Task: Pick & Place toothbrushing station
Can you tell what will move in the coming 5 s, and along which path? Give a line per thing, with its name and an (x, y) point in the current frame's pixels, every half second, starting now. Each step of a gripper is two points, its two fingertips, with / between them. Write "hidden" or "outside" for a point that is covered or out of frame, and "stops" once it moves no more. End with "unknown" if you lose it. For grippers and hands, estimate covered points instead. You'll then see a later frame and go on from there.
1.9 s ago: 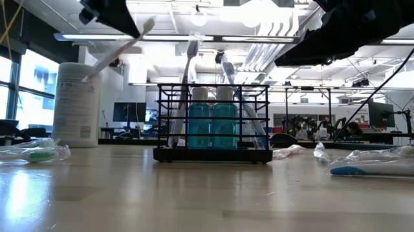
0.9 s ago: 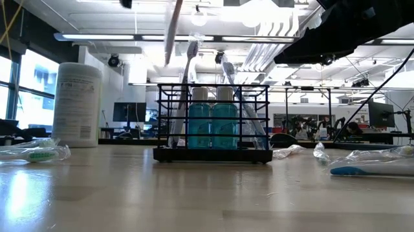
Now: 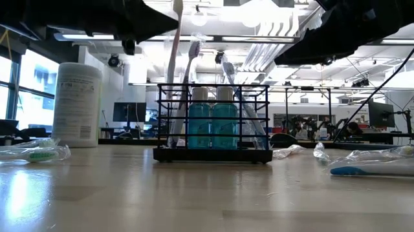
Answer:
wrapped orange toothbrush: (173, 52) (178, 63) (178, 71) (179, 81) (182, 92) (177, 95) stops
wrapped purple toothbrush: (183, 93) (183, 93) (184, 93) (185, 95) (185, 97) (183, 101) stops
robot's left gripper: (178, 23)/(178, 23) (182, 33)/(182, 33) (184, 39)/(184, 39) (189, 55)/(189, 55) (191, 64)/(191, 64) (190, 72)/(191, 69) (189, 70)/(190, 66) (188, 49)/(188, 44) (186, 35)/(188, 30) (181, 20)/(182, 13) (177, 39)/(174, 34)
robot's right gripper: (283, 56)/(275, 62) (283, 55)/(275, 62) (283, 55)/(275, 62) (283, 55)/(275, 62) (283, 55)/(275, 62) (283, 55)/(275, 62) (283, 55)/(275, 62) (283, 55)/(275, 62) (292, 64)/(281, 67) (369, 7)/(332, 27) (398, 26)/(360, 46)

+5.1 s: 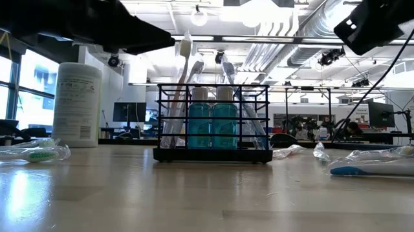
wrapped blue toothbrush: (378, 169) (378, 169) (379, 169) (382, 168) (386, 167) (368, 76) hidden (285, 3) hidden (249, 1) (214, 3)
robot's left gripper: (175, 39)/(170, 35) (163, 27)/(153, 19) (165, 16)/outside (165, 24)/(157, 6) (163, 24)/(154, 2) (177, 22)/outside outside outside (226, 13)/outside (225, 17)/outside (222, 25)/outside
robot's right gripper: (391, 22)/(358, 45) outside/(362, 37) outside outside outside (385, 85)/(385, 85) outside (289, 1)/(289, 1) outside (245, 1)/(245, 0) (243, 0)/outside

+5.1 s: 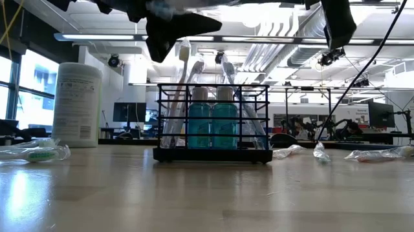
wrapped blue toothbrush: (207, 3) (209, 19) (207, 11) (197, 3) (197, 3) (195, 3) (202, 6) (233, 16) (263, 30) (261, 49) (260, 70)
robot's left gripper: (221, 24)/outside (220, 18)/(221, 13) outside outside outside outside outside outside outside outside outside
robot's right gripper: outside outside outside outside outside outside outside outside outside (261, 22)/(261, 23) (261, 41)/(261, 42)

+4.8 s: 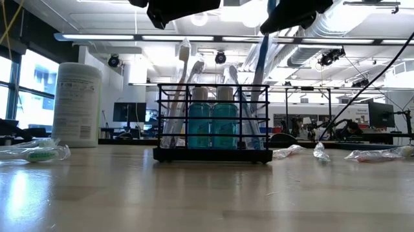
wrapped blue toothbrush: (263, 59) (255, 86) (249, 92) stops
wrapped green toothbrush: (29, 155) (29, 155) (29, 155) (29, 155) (29, 155) (29, 155) (29, 155) (29, 155) (28, 155) (27, 155) (45, 94)
robot's left gripper: outside outside (218, 6)/outside (217, 10)/outside (213, 19)/outside (158, 82)/(159, 58) (40, 130)/(30, 103) outside outside outside (61, 99)/(61, 99)
robot's right gripper: (262, 31)/(262, 32) (252, 61)/(252, 62) (242, 72)/(243, 74) (237, 61)/(239, 65) (255, 1)/(253, 10) outside outside outside outside outside/(323, 14) (369, 1)/(333, 21)

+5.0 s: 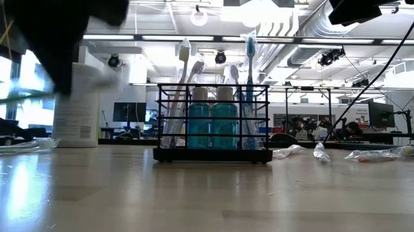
wrapped green toothbrush: (45, 94) (109, 11) (170, 19) (170, 9) (138, 12) (146, 17) (168, 30) (186, 46) (185, 62) (184, 78) (183, 91)
robot's left gripper: (61, 99)/(61, 99) outside outside outside outside outside outside (190, 11)/(190, 11) (190, 37)/(190, 37) (196, 64)/(196, 64) (195, 68)/(196, 66)
robot's right gripper: (369, 1)/(333, 21) outside/(334, 19) outside/(334, 19) (370, 0)/(334, 19) (371, 0)/(334, 19) outside/(336, 14) outside/(335, 10) outside/(338, 10) stops

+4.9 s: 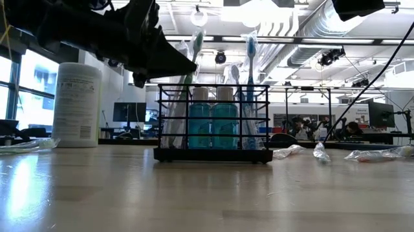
wrapped light green toothbrush: (25, 147) (25, 147) (25, 147) (25, 147) (25, 147) (25, 147) (25, 147) (26, 147) (30, 148) (36, 142) (49, 105)
robot's left gripper: (195, 69)/(196, 67) (192, 76)/(194, 73) (193, 75)/(196, 67) (192, 63)/(197, 48) (188, 34)/(191, 18) (98, 50)/(108, 41) (6, 108)/(29, 112) outside/(6, 137) outside (1, 165)/(3, 166) (71, 107)/(71, 107)
robot's right gripper: outside/(338, 10) outside/(338, 10) outside/(338, 11) outside/(339, 12) outside/(368, 12) outside/(383, 16) outside/(384, 16) outside/(384, 15) outside/(383, 15) outside/(383, 25) outside/(384, 22)

